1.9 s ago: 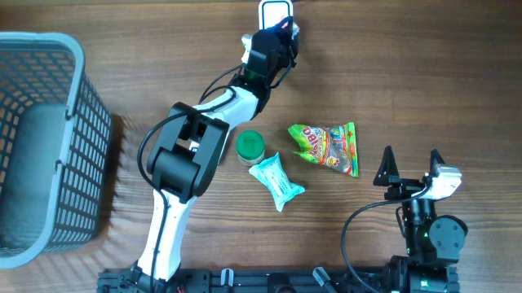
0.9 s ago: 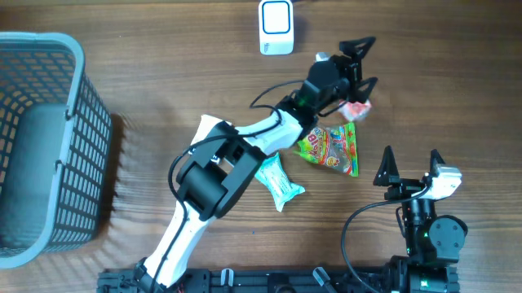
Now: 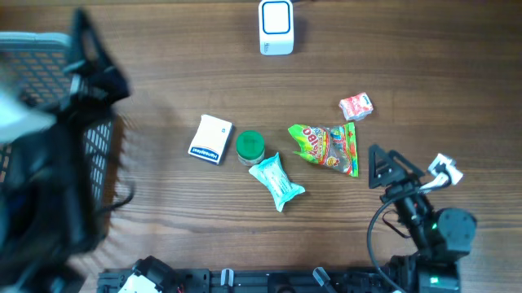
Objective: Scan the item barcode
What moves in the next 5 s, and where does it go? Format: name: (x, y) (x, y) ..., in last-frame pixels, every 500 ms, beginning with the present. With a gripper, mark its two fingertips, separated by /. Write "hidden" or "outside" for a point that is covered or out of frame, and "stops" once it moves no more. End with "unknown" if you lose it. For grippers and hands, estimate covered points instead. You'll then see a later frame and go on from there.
green Haribo candy bag: (328, 147) (328, 147) (328, 147) (328, 148) (328, 149) (328, 149) (328, 149) (315, 146) (298, 142) (262, 98) (262, 93)
robot's left gripper: (5, 41)/(84, 10) outside outside outside outside outside outside outside outside outside (55, 190)/(89, 161)
robot's right gripper: (373, 146)/(390, 150) (361, 85)/(380, 109) (358, 106)/(374, 129) (453, 121)/(453, 122) outside (434, 72)/(472, 97) (304, 163)/(343, 144) (323, 159)/(336, 148) (302, 137)/(303, 137) (258, 109)/(259, 109) (257, 101)/(258, 101)

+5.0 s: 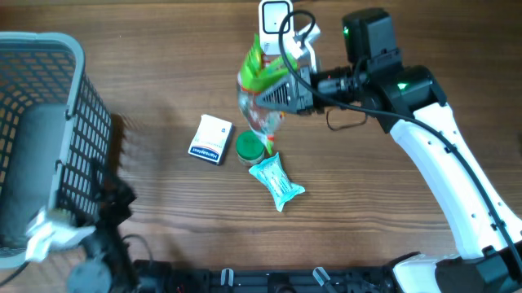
green Haribo candy bag: (262, 93) (279, 27) hidden hidden (454, 80) (505, 112) stops
small jar with green lid: (250, 148) (250, 148) (250, 148) (250, 148) (250, 148) (250, 148) (250, 148) (257, 145) (282, 126) (286, 118) (283, 117)
robot's left gripper: (55, 190)/(89, 161) (95, 186)/(127, 159) (106, 216)/(141, 189) stops
robot's right gripper: (257, 101)/(258, 101) (275, 24)/(276, 24) outside outside (485, 88)/(486, 88) (370, 73)/(401, 99) (240, 122)/(275, 143) (242, 146)/(266, 155) (274, 123)/(298, 108) (265, 97)/(301, 113) (269, 115)/(295, 131)

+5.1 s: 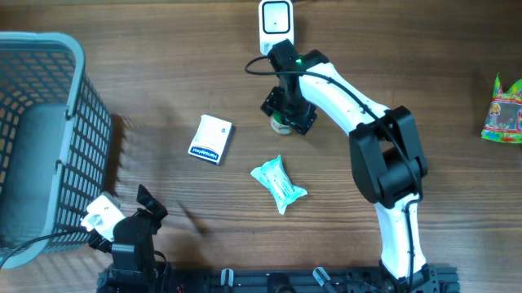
small jar with green lid: (283, 117) (288, 121) (289, 121) (290, 123) (278, 130) (259, 140) hidden hidden hidden hidden (480, 101)
robot's right gripper: (271, 117)/(295, 131) (276, 131)/(313, 128) (275, 116)/(310, 136) (274, 117)/(304, 138) (278, 135)/(299, 145) (241, 141)/(264, 153) (272, 67)/(305, 73) outside (273, 11)/(298, 9) (462, 84)/(485, 98) (468, 21)/(503, 53)

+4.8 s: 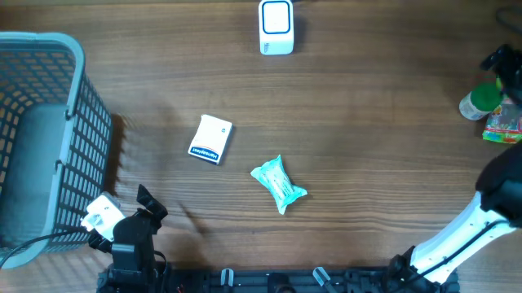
teal wipes packet: (279, 184) (279, 184) (281, 184) (247, 178) (234, 122) (209, 122) (240, 84) (266, 45) (312, 35) (450, 64) hidden
robot's right gripper: (485, 63)/(511, 91) (281, 159)/(318, 146) (268, 195)/(290, 177) (230, 188)/(233, 187) (239, 112)/(241, 114) (203, 133)/(200, 129) (222, 120)/(226, 121) (290, 34)/(295, 34) (278, 40)/(282, 40) (452, 54)/(456, 57) (347, 19)/(382, 41)

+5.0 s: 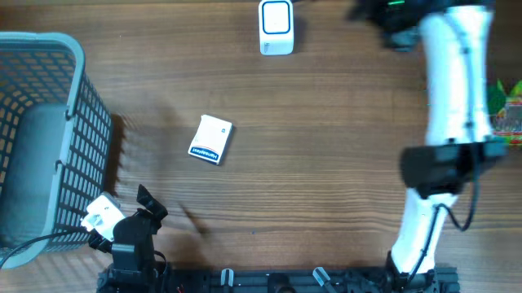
white and blue Hansaplast box: (210, 139) (210, 139) (214, 143) (250, 161) (255, 169) (254, 171) (254, 171) (250, 171) (255, 170) (255, 173) (254, 175)
robot's right gripper: (347, 19)/(382, 41) (193, 132)/(230, 136) (206, 130)/(237, 136) (238, 151)/(274, 142) (247, 120)/(286, 117) (322, 121)/(370, 141) (242, 155)/(277, 170) (244, 157)/(279, 170) (240, 153)/(276, 160) (244, 159)/(279, 164) (250, 168)/(272, 174)

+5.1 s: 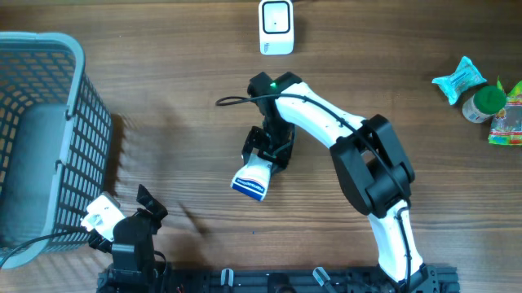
white and blue Hansaplast box: (254, 176) (222, 151) (239, 127) (189, 76) (252, 13) (293, 9) (328, 29) hidden hidden hidden (338, 20)
robot's right gripper: (247, 167)/(268, 176) (225, 150)/(233, 167) (243, 130)/(246, 143) (182, 61)/(182, 68) outside outside outside (306, 39)/(338, 27) (316, 40)/(348, 33) (320, 26)/(354, 19) (323, 45)/(356, 40)

